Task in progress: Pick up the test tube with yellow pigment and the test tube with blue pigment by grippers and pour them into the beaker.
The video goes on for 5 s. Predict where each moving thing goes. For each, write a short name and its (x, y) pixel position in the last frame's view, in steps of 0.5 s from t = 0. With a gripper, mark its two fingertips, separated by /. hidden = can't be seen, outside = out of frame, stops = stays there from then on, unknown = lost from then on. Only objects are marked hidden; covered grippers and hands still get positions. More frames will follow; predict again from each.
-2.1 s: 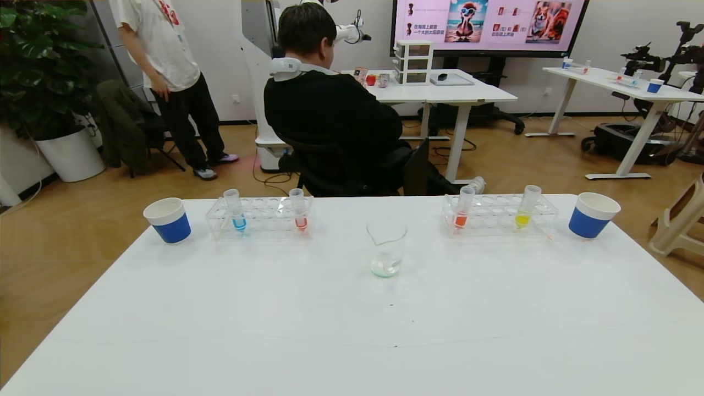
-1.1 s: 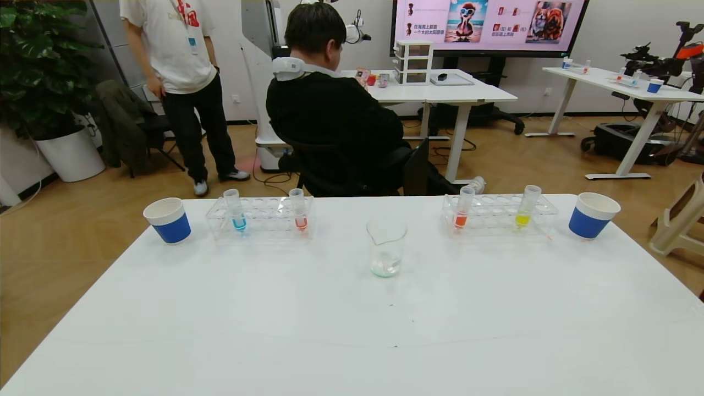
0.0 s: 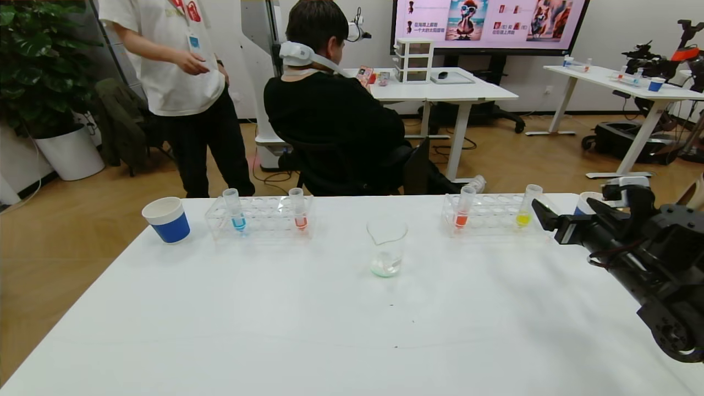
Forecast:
test tube with yellow liquid: (528, 208) (528, 208) (528, 208) (528, 208) (528, 208) (533, 194) (513, 177) (486, 161) (459, 144) (416, 175) (405, 195)
right gripper: (533, 200)/(590, 198) (521, 200)/(572, 198) (512, 197)/(561, 195) (505, 191)/(553, 191) (519, 189)/(544, 191) (527, 176)/(549, 179) (505, 160)/(529, 161) (476, 144)/(501, 143) (447, 129)/(473, 124) (400, 171)/(421, 153) (387, 198)/(398, 177)

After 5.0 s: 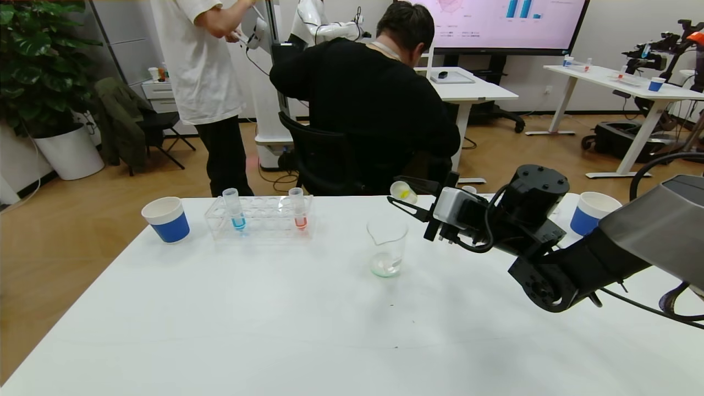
test tube with yellow liquid: (405, 195) (401, 191) (401, 187) (401, 181) (401, 178) (400, 175) (400, 175) (407, 154) (438, 142) (486, 152) (553, 154)
right gripper: (387, 198)/(398, 177) (386, 199)/(392, 179) (387, 197)/(391, 178) (388, 194)/(390, 176) (389, 192)/(389, 176) (389, 191)/(388, 176) (389, 193)/(388, 178) (397, 163)/(397, 149) (430, 137)/(436, 128) (478, 135)/(496, 133) (544, 131)/(569, 132)

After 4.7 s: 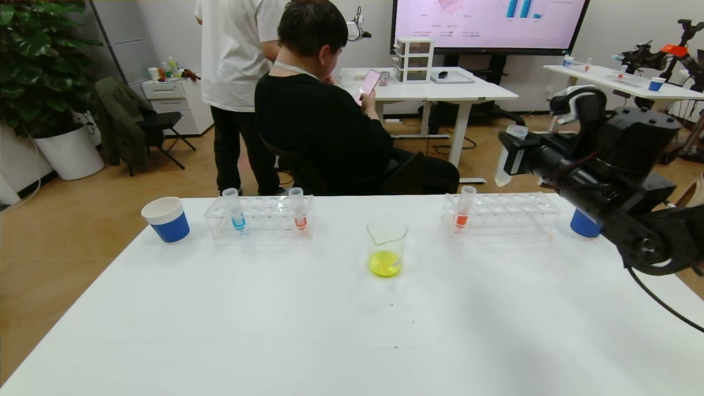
test tube with yellow liquid: (509, 156) (589, 153) (630, 167) (624, 188) (624, 186) (624, 182) (620, 173) (605, 188) (590, 204) (586, 208) (586, 208)
right gripper: (500, 134)/(525, 135) (580, 130)/(605, 131) (621, 145)/(647, 147) (617, 167)/(641, 170) (615, 165)/(640, 168) (612, 160)/(638, 163) (607, 148)/(635, 150) (590, 162)/(628, 163) (573, 176)/(620, 175) (550, 160)/(604, 160) (520, 129)/(579, 125)

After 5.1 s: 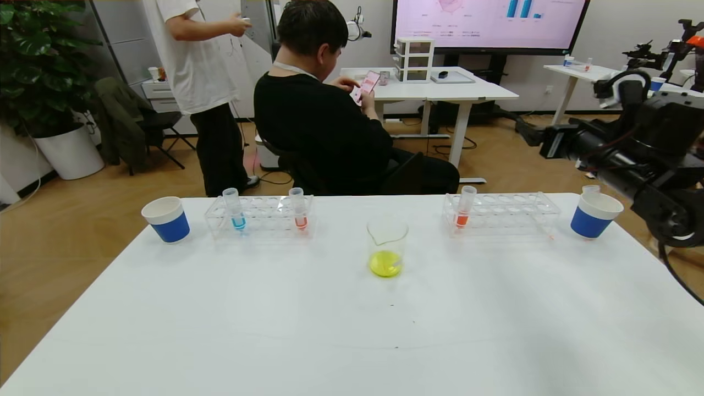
left gripper: outside outside outside outside outside outside outside (0, 207)/(88, 199) (37, 208)/(119, 202) (107, 211)/(176, 206) (176, 214)/(233, 211)

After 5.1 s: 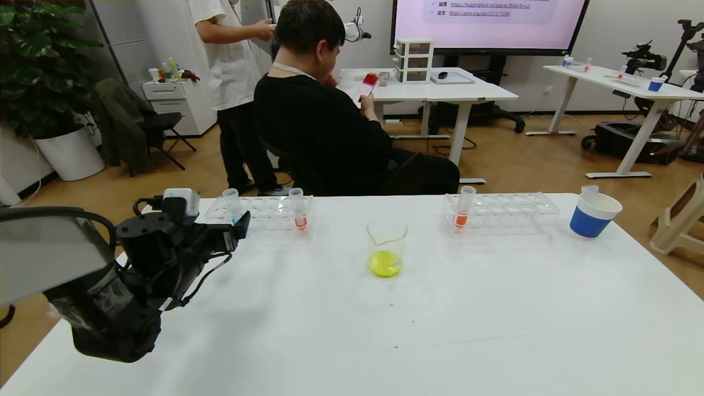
test tube with blue liquid: (235, 211) (235, 211) (235, 211) (235, 211) (235, 211) (233, 204) (231, 182) (268, 162) (333, 150) (364, 168) (377, 179)
left gripper: (195, 215)/(249, 212) (207, 199)/(255, 197) (214, 195)/(259, 192) (219, 196)/(249, 194) (223, 198)/(241, 195) (221, 189)/(240, 185) (219, 169)/(239, 166) (256, 147)/(278, 144) (326, 133)/(350, 137) (363, 155)/(381, 167) (382, 166)/(389, 187)

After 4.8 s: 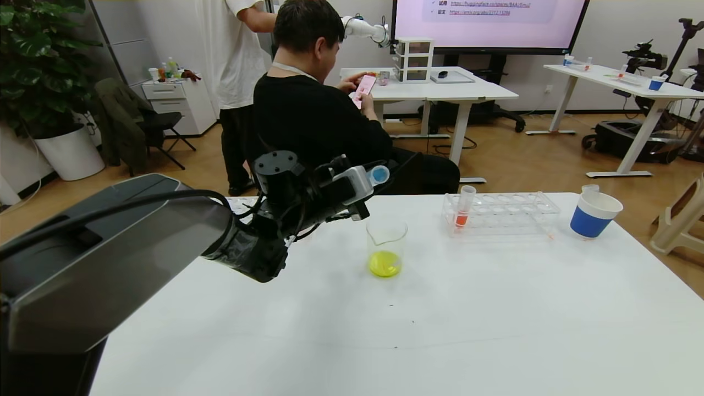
test tube with blue liquid: (373, 178) (381, 181) (375, 184) (371, 185) (368, 185) (368, 183) (366, 181) (342, 158) (304, 146) (249, 151) (173, 162)
left gripper: (375, 164)/(386, 183) (392, 169)/(392, 193) (391, 176)/(389, 196) (389, 179)/(385, 198) (387, 182)/(381, 199) (388, 184)/(380, 199) (385, 180)/(377, 197) (349, 148)/(356, 161) (298, 127)/(318, 130) (236, 130)/(258, 130) (158, 144)/(180, 141)

